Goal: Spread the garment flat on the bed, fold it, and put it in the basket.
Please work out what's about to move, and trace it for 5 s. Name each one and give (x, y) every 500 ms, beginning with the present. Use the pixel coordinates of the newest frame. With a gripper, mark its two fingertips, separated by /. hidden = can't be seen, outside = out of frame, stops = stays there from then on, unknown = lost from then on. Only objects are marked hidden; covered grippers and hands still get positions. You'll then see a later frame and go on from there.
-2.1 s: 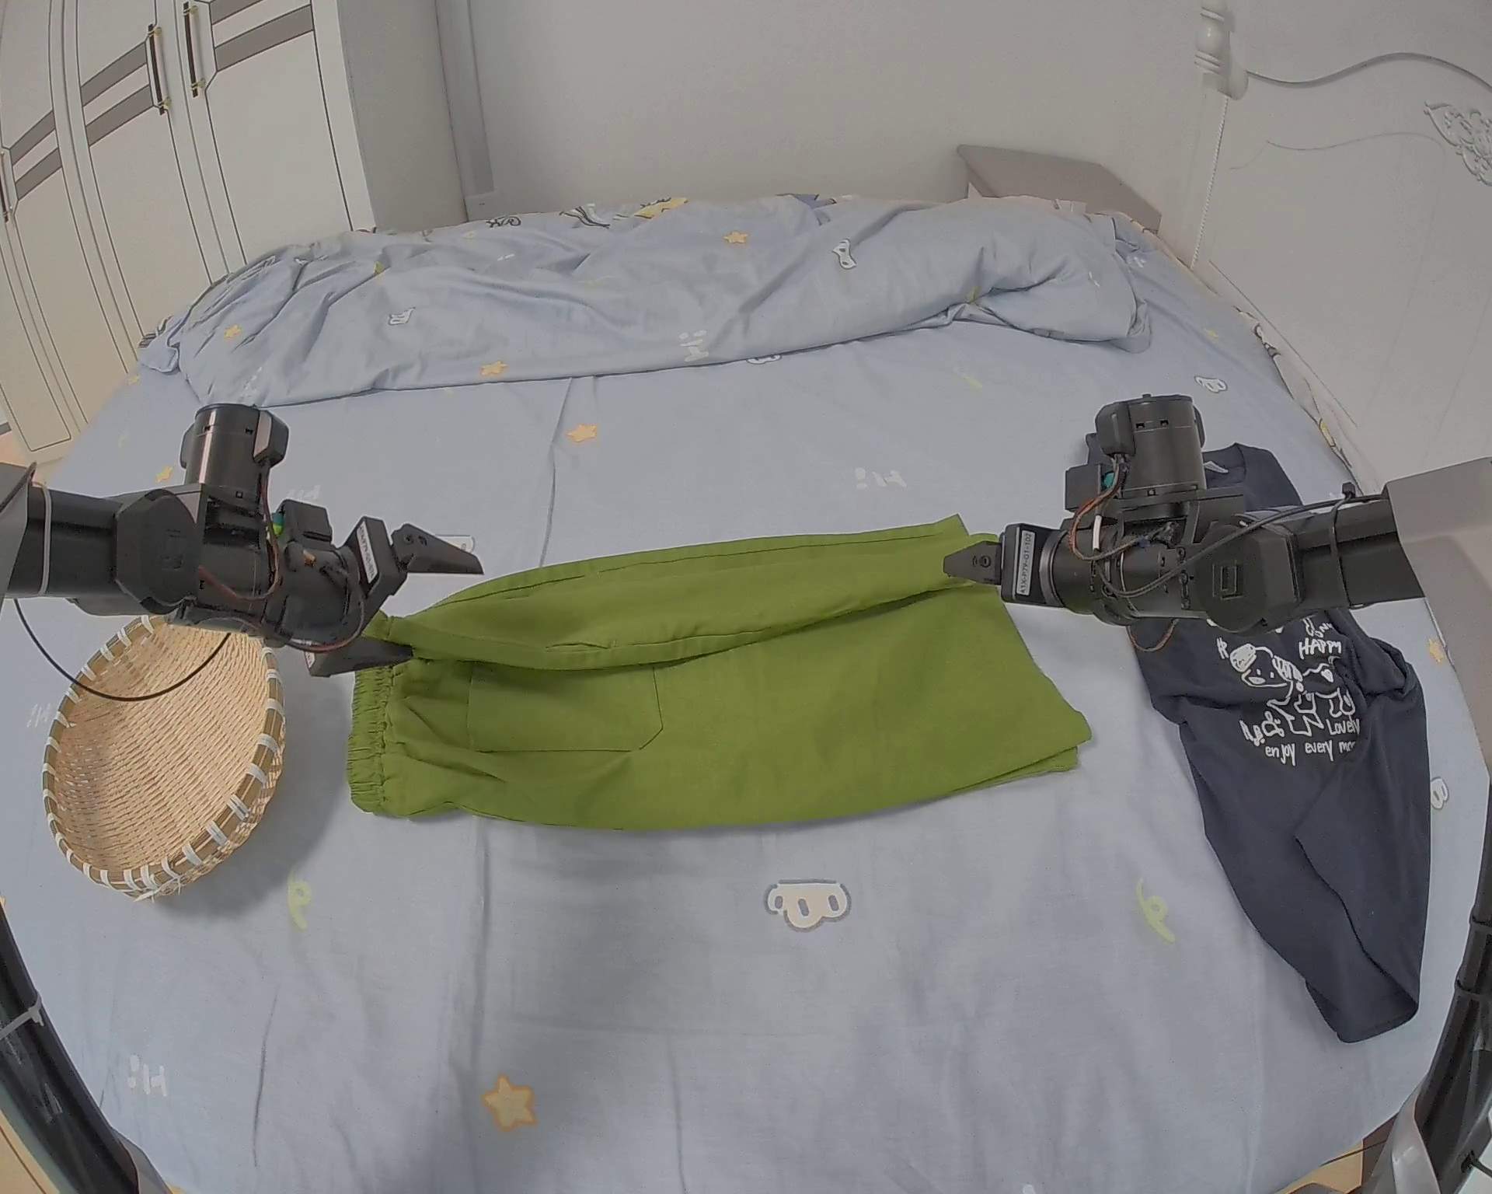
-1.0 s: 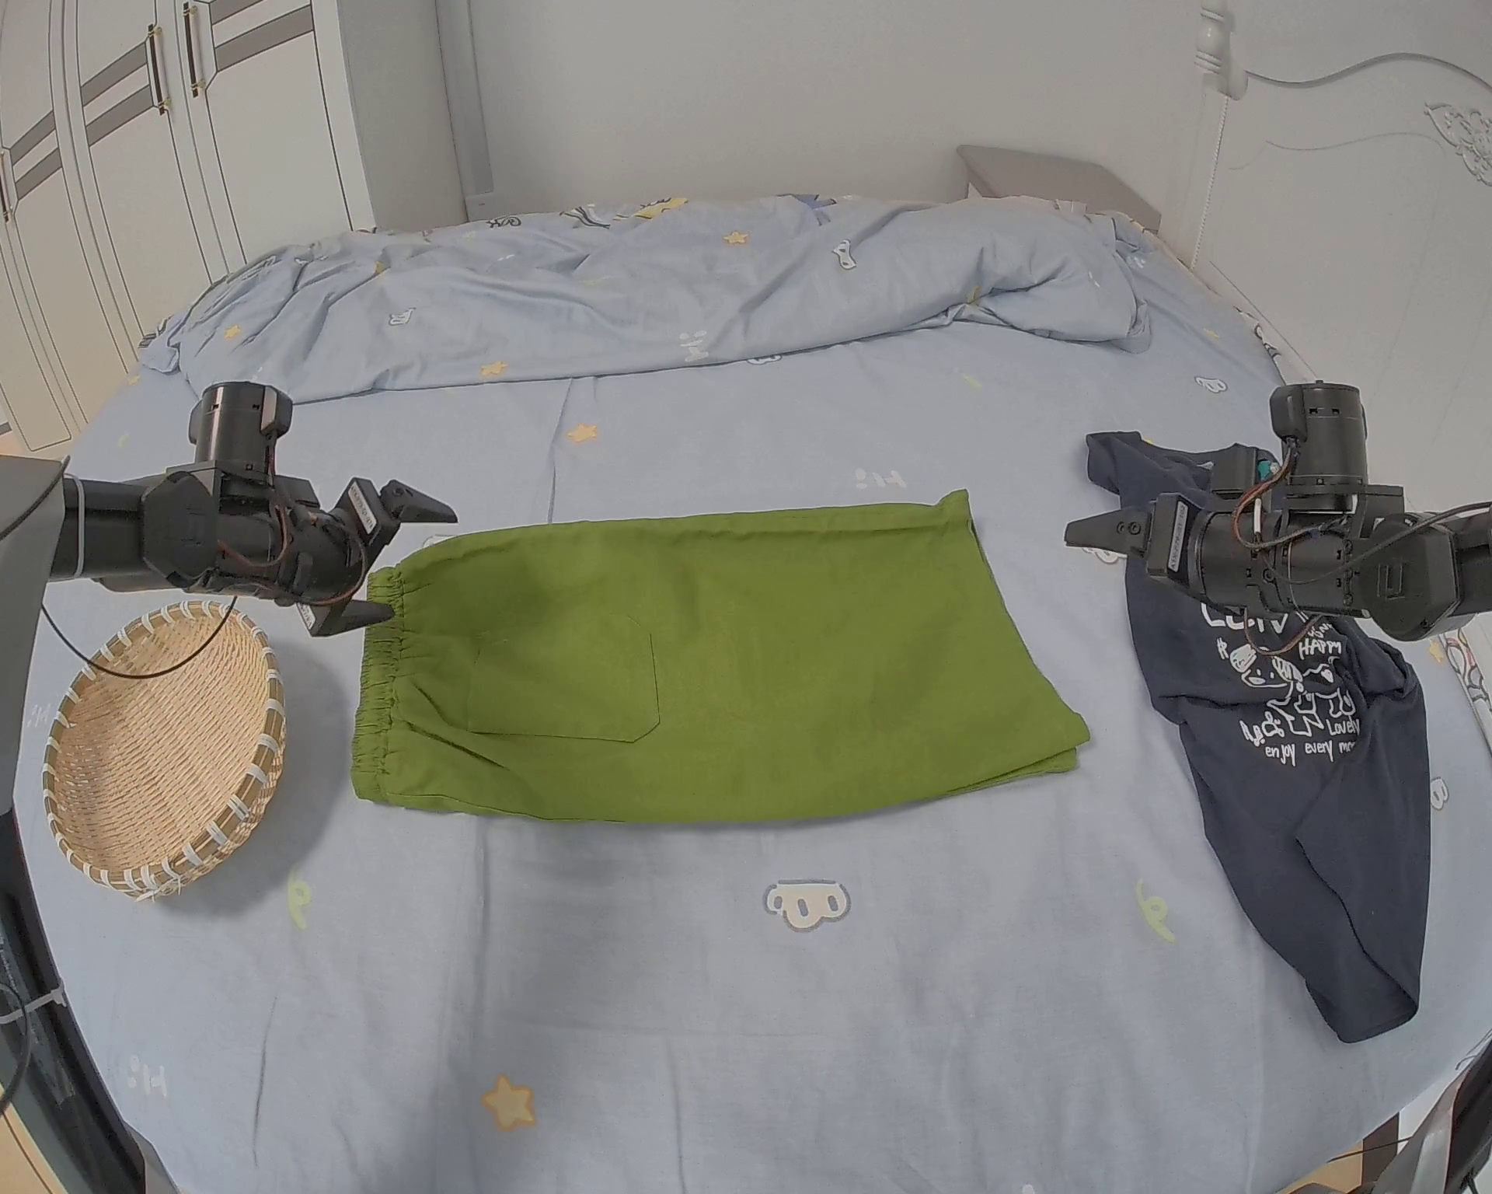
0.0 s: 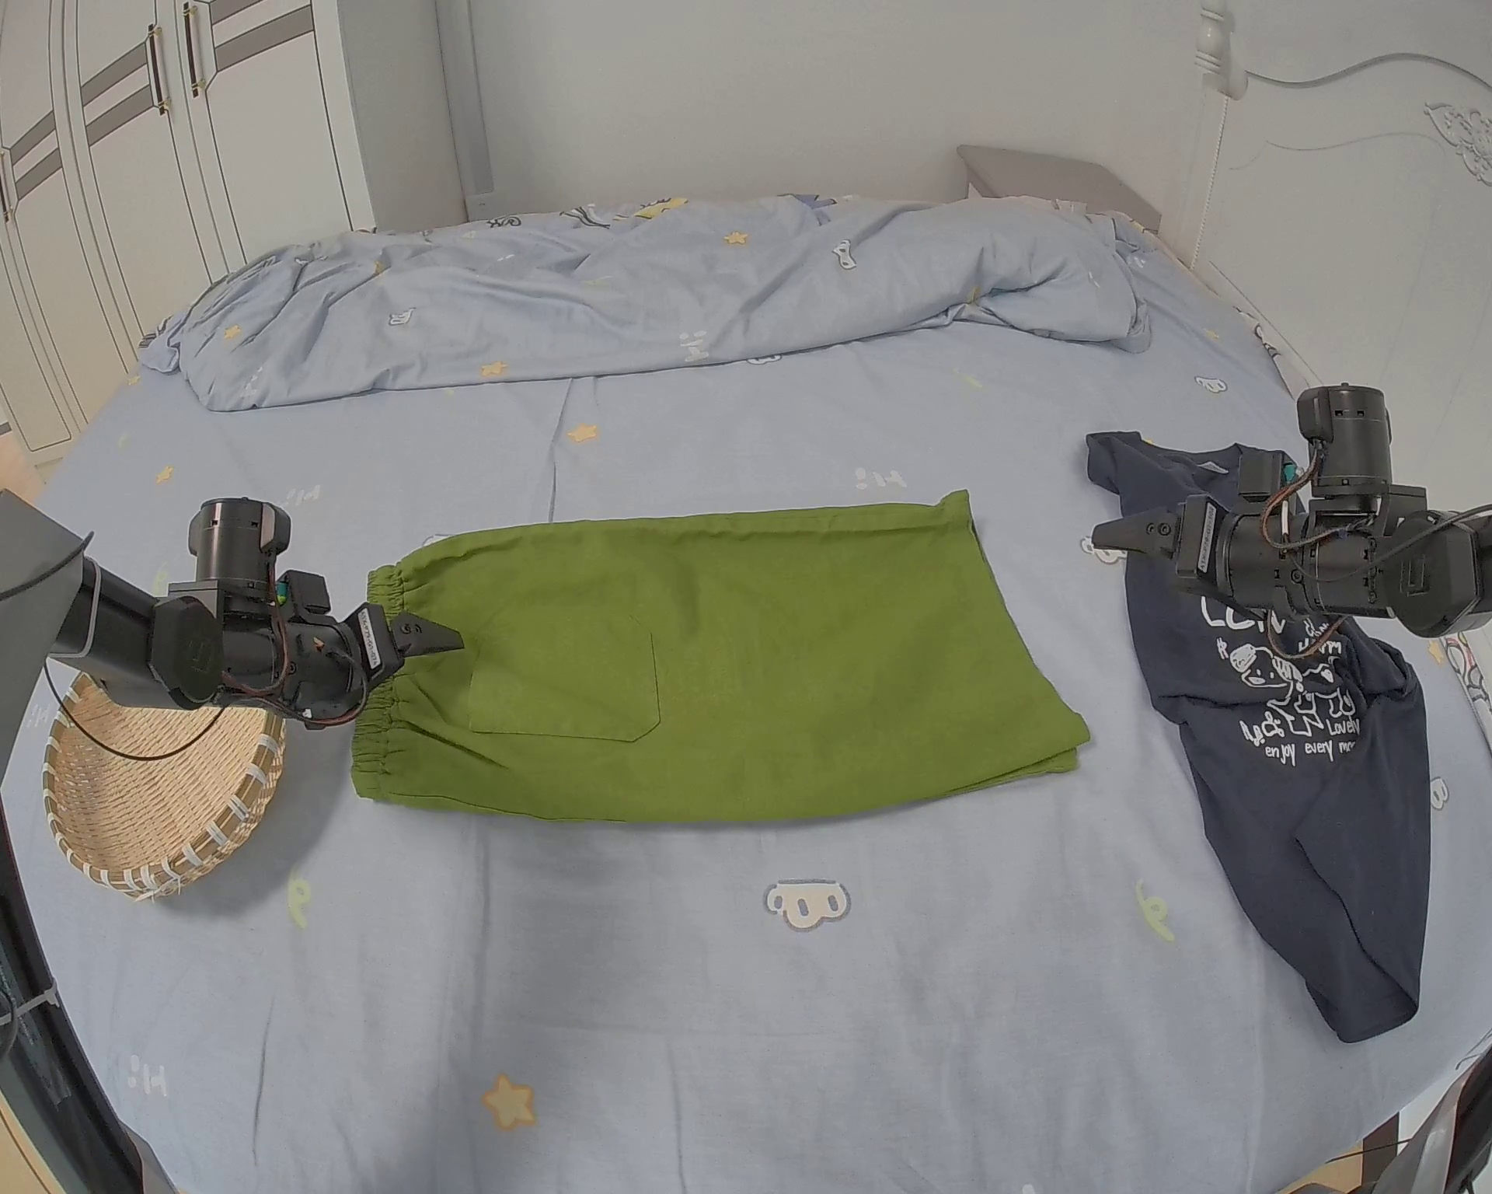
green shorts: (706, 665) (705, 664) (701, 660) (695, 656) (695, 655) (695, 657) (699, 680) (709, 769) (722, 923) (704, 991) (653, 984)
robot's left gripper: (390, 688)/(461, 640) (404, 694)/(467, 650) (428, 665)/(440, 657) (419, 643)/(431, 634) (420, 642)/(432, 633) (421, 643)/(433, 634) (421, 656)/(433, 647) (399, 752)/(412, 743) (373, 938)/(387, 935) (363, 972)/(378, 972) (332, 937)/(346, 937)
robot's right gripper: (1097, 539)/(1170, 579) (1106, 546)/(1179, 586) (1104, 578)/(1177, 616) (1036, 684)/(1104, 712) (989, 729)/(1058, 754) (1006, 728)/(1031, 738) (1029, 734)/(1035, 737) (1095, 791)/(1102, 794) (1160, 1008)/(1166, 1008) (1155, 1088)/(1176, 1084) (1130, 948)/(1196, 952)

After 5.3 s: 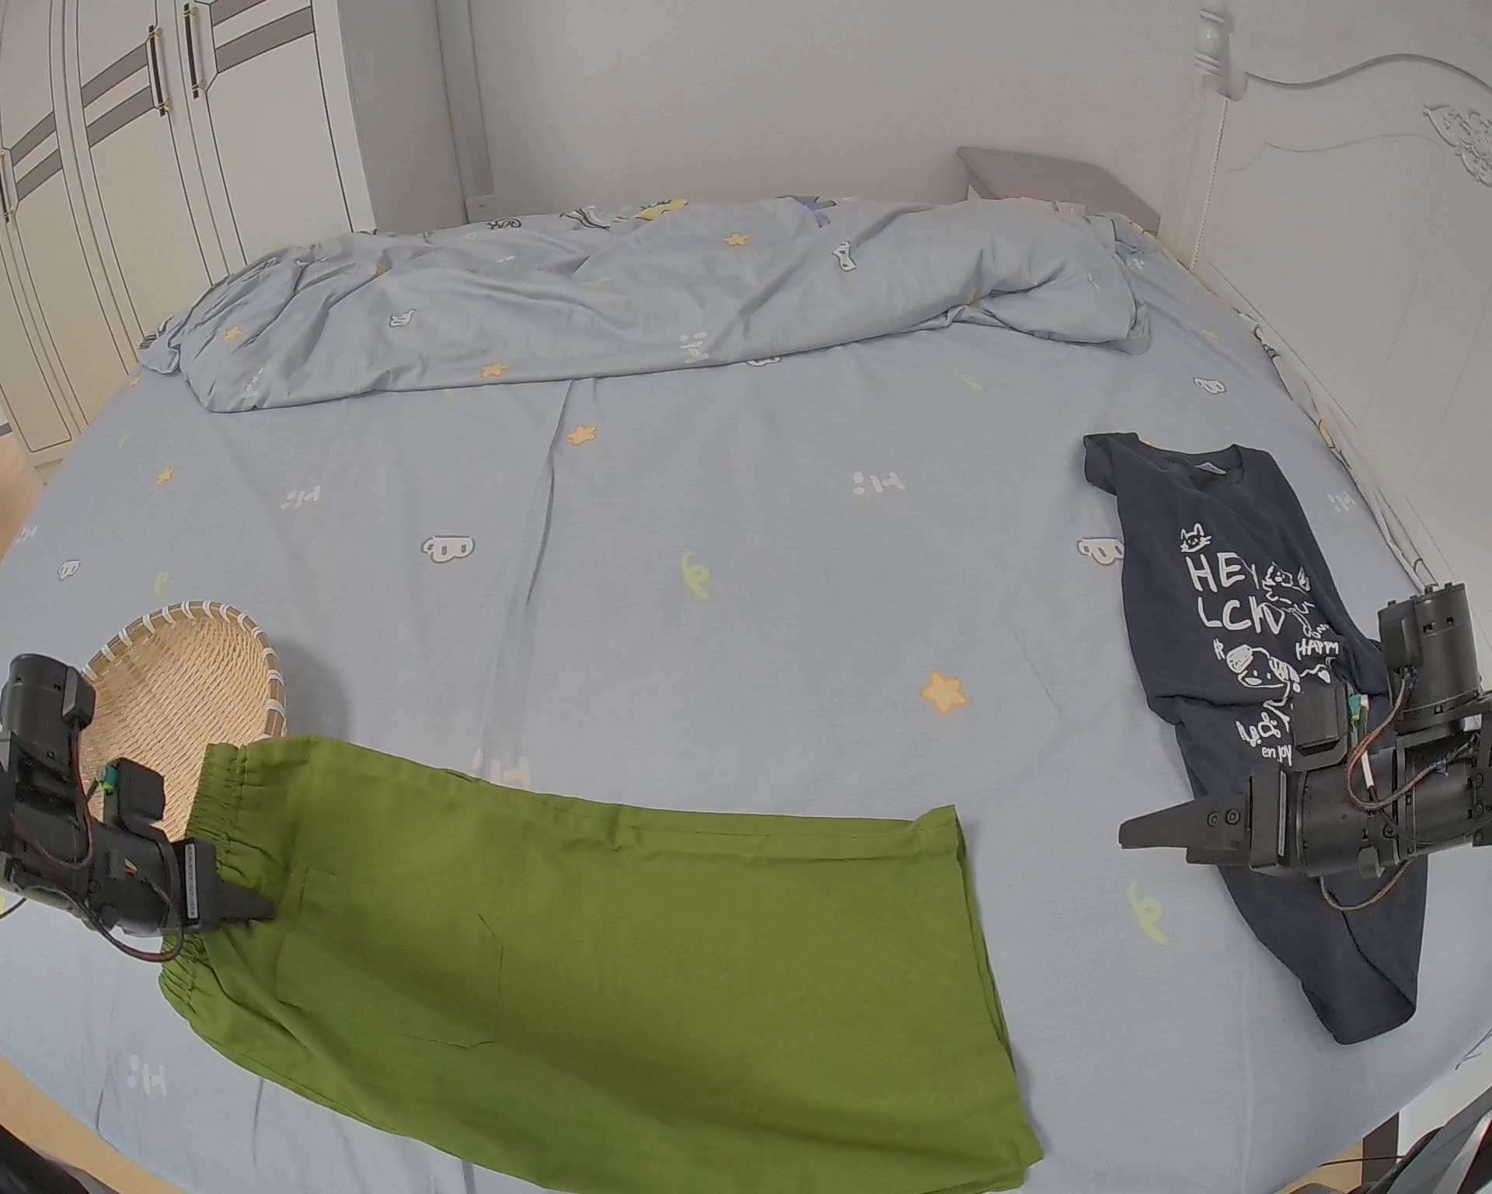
green shorts: (622, 979) (636, 958) (685, 944) (753, 975) (782, 1000) (788, 1007) (791, 1009) stops
robot's left gripper: (258, 908)/(271, 906) (322, 831)/(340, 830) (511, 820)/(541, 812) (687, 908)/(720, 899) (753, 935)/(864, 903) (792, 922)/(976, 846) (577, 880)/(719, 812) (507, 910)/(609, 884) (556, 945)/(658, 928) (618, 990)/(726, 984) (672, 1013)/(783, 997)
robot's right gripper: (1125, 837)/(1190, 855) (1111, 794)/(1178, 815) (1104, 799)/(1173, 821) (1097, 811)/(1167, 833) (1093, 821)/(1165, 841) (1088, 823)/(1160, 844) (1001, 878)/(1077, 875) (764, 1068)/(861, 1008) (790, 1101)/(886, 1054) (870, 1067)/(960, 1031) (873, 1061)/(962, 1026)

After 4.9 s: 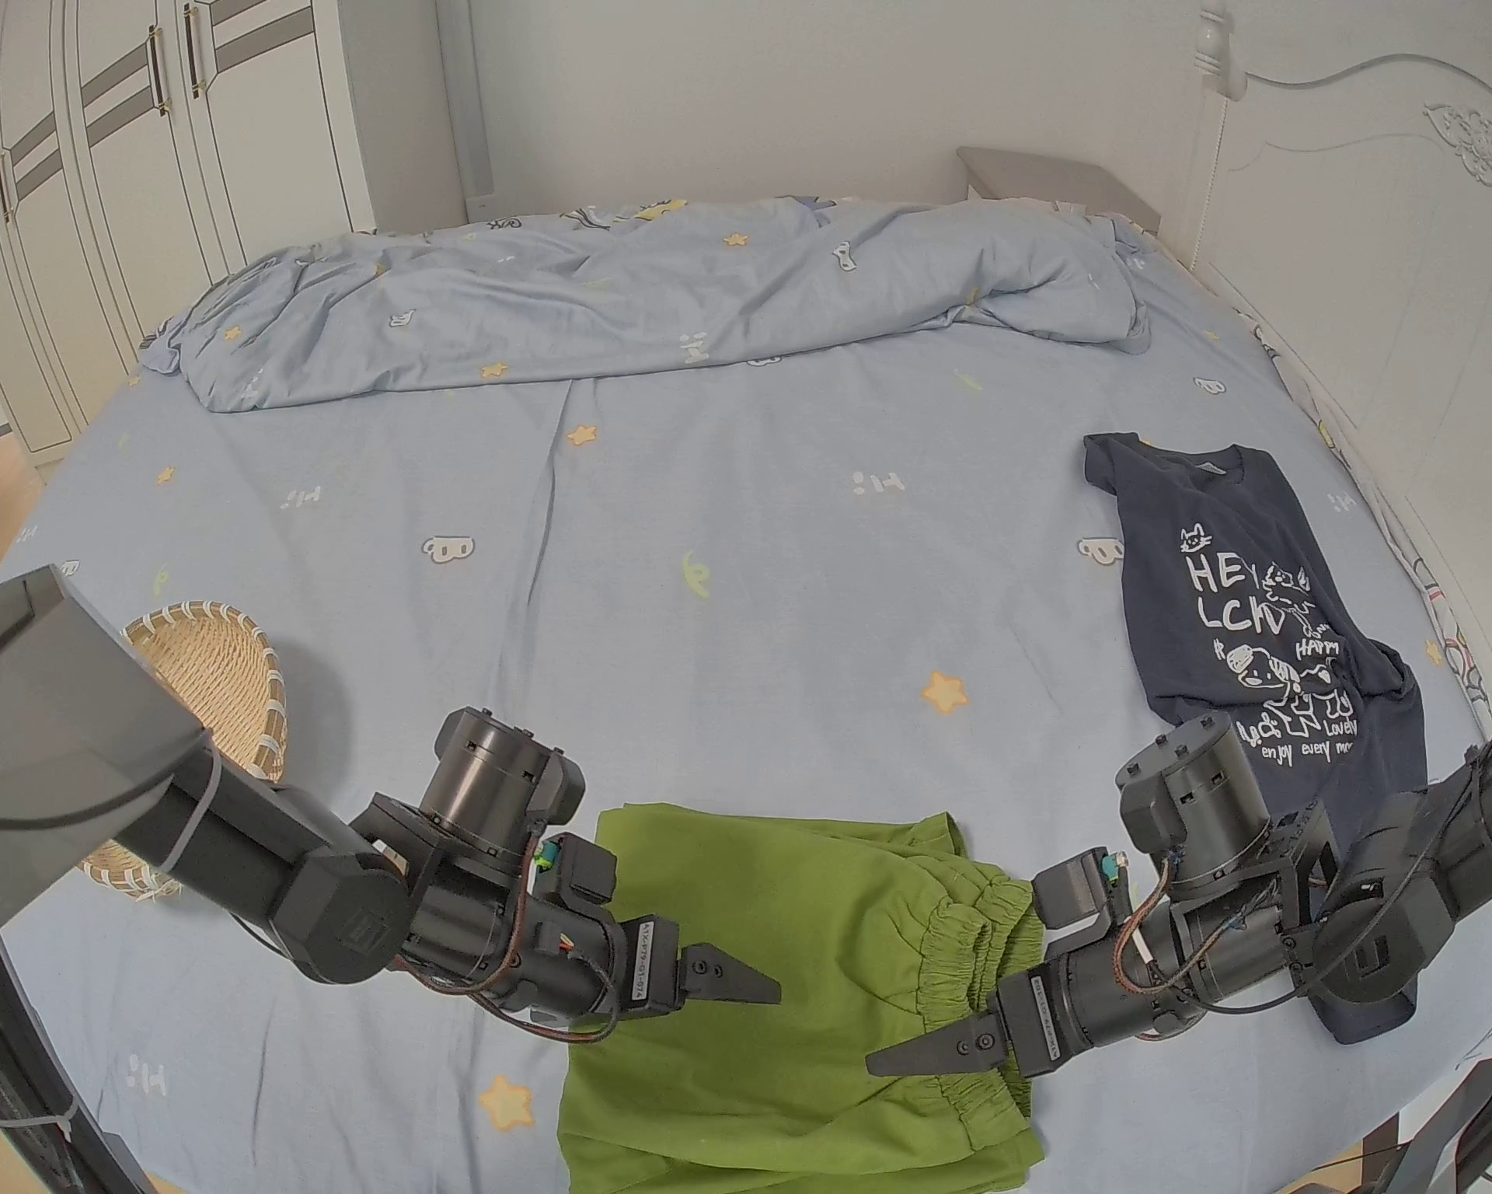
green shorts: (797, 1010) (809, 1012) (718, 956) (634, 932) (550, 907) (534, 890) (518, 872) (385, 704) (305, 667) (338, 753) (340, 751)
robot's left gripper: (665, 1006)/(776, 990) (729, 1020)/(742, 1019) (657, 935)/(669, 932) (518, 874)/(531, 870) (520, 877)/(534, 874) (535, 903)/(549, 902) (496, 877)/(512, 884) (335, 693)/(349, 698) (245, 627)/(257, 627) (291, 729)/(302, 728) (268, 736)/(349, 723)
robot's right gripper: (873, 1062)/(962, 1026) (877, 1049)/(965, 1016) (946, 858)/(1027, 863) (998, 812)/(1074, 828) (1008, 808)/(1082, 824) stops

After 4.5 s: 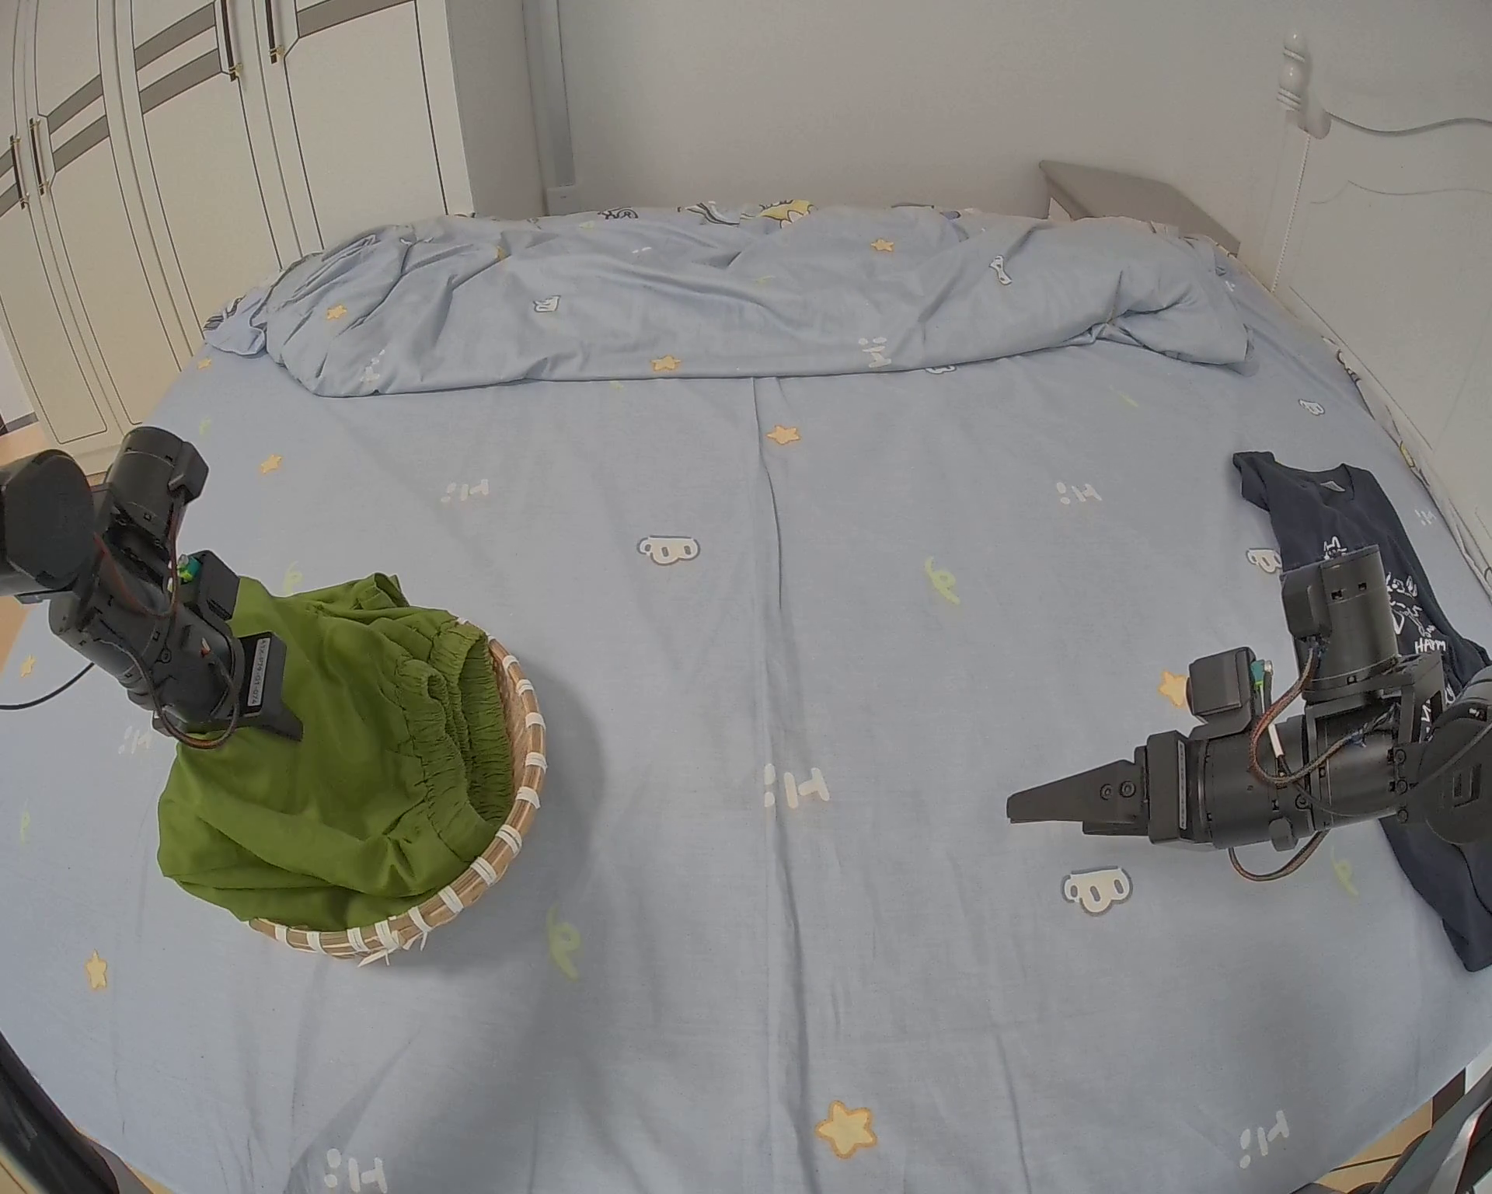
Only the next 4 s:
robot's left gripper: (291, 729)/(302, 728) (268, 736)/(349, 723) (172, 692)/(275, 679) (52, 858)/(140, 897) (123, 1090)/(227, 1184) (71, 1021)/(177, 1097) (55, 991)/(159, 1047) stops
robot's right gripper: (1013, 809)/(1086, 824) (1014, 810)/(1087, 824) (1069, 796)/(1138, 798) (1308, 959)/(1351, 901) (1370, 1138)/(1426, 1052) (1394, 1007)/(1462, 941) (1379, 1001)/(1469, 933) (1407, 973)/(1482, 944) (1375, 1006)/(1458, 954)

